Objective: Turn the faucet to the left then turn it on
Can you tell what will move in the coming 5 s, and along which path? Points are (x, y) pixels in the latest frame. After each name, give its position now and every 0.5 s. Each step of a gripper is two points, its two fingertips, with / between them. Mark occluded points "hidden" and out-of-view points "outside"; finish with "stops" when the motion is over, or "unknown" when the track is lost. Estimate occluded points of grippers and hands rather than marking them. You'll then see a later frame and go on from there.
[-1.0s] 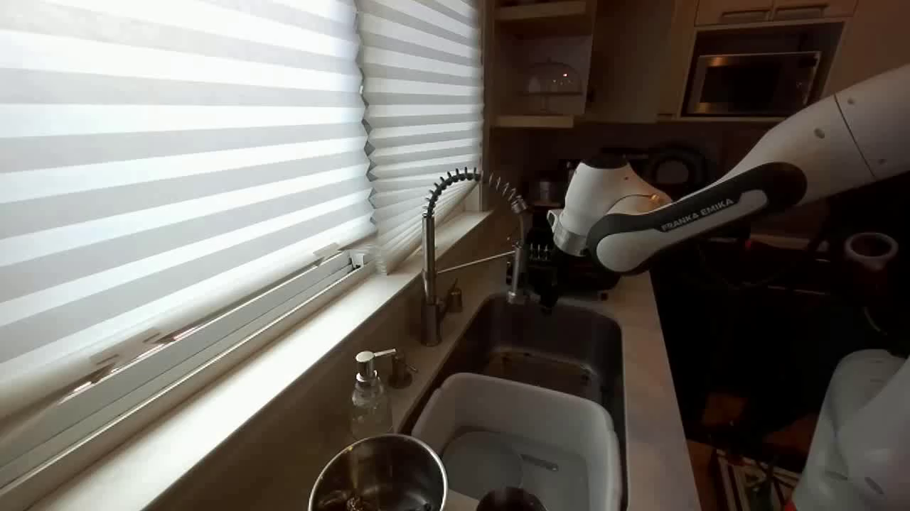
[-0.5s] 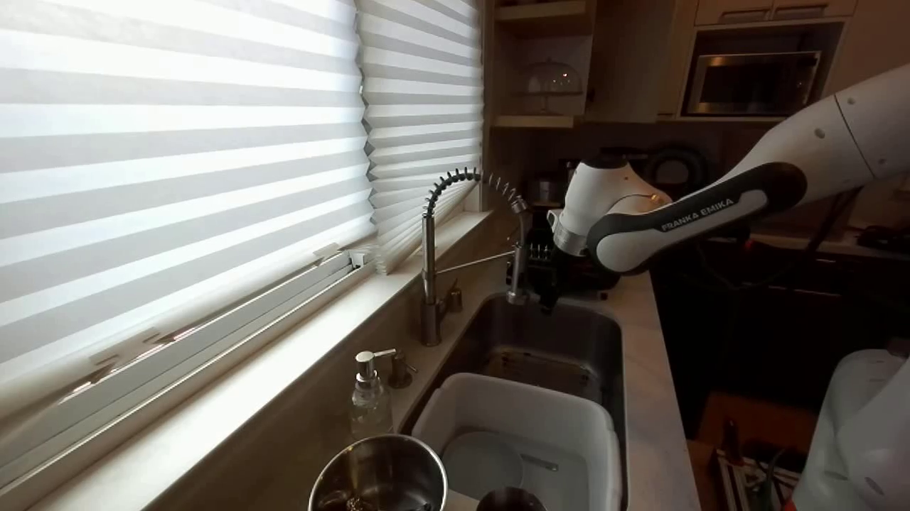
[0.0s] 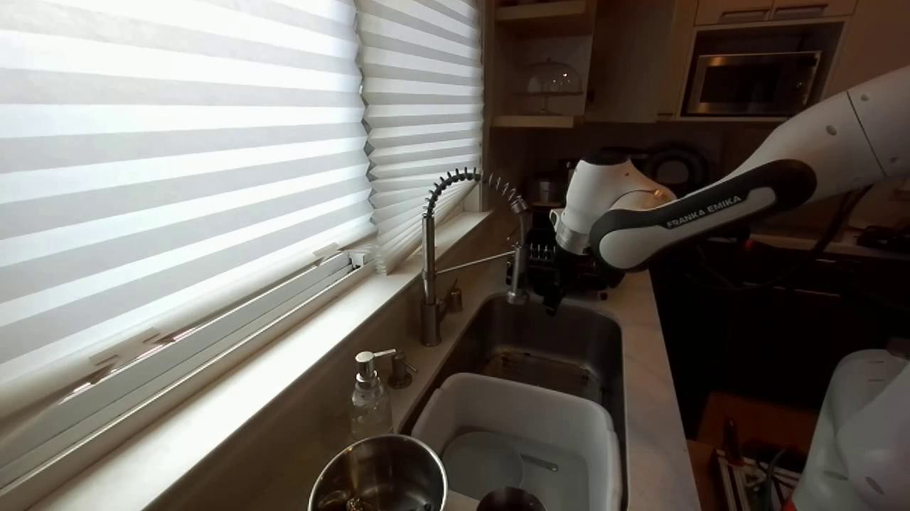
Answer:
gripper: (565, 291)/(550, 314) (574, 279)/(555, 300) (567, 278)/(547, 295) (544, 275)/(530, 294) (530, 272)/(519, 292) (518, 279)/(509, 299) (504, 292)/(497, 314) (486, 300)/(479, 326) (531, 282)/(525, 308) (544, 263)/(537, 285) (542, 263)/(534, 285)

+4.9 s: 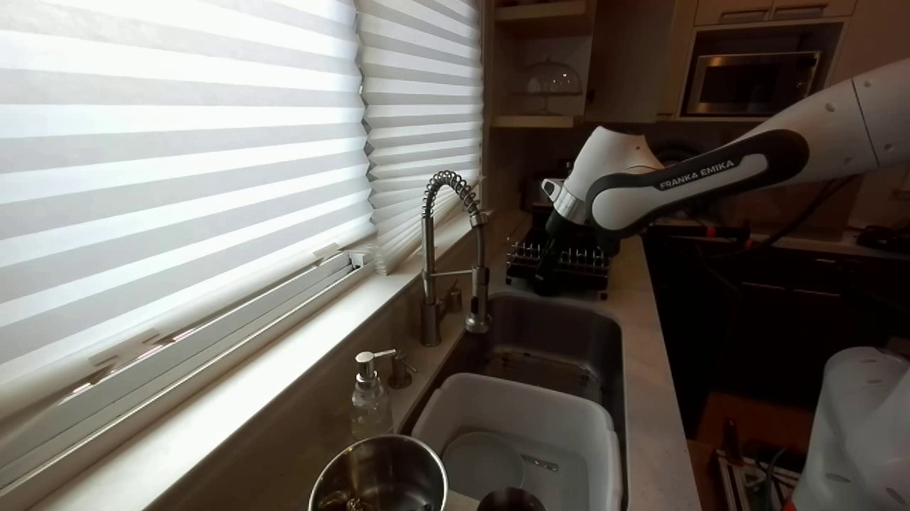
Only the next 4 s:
gripper: (542, 262)/(535, 284) (510, 276)/(502, 294) (476, 273)/(467, 290) (467, 271)/(457, 288) (465, 269)/(455, 286) (465, 269)/(456, 285) (468, 264)/(458, 280) (499, 260)/(492, 272) (534, 262)/(532, 266)

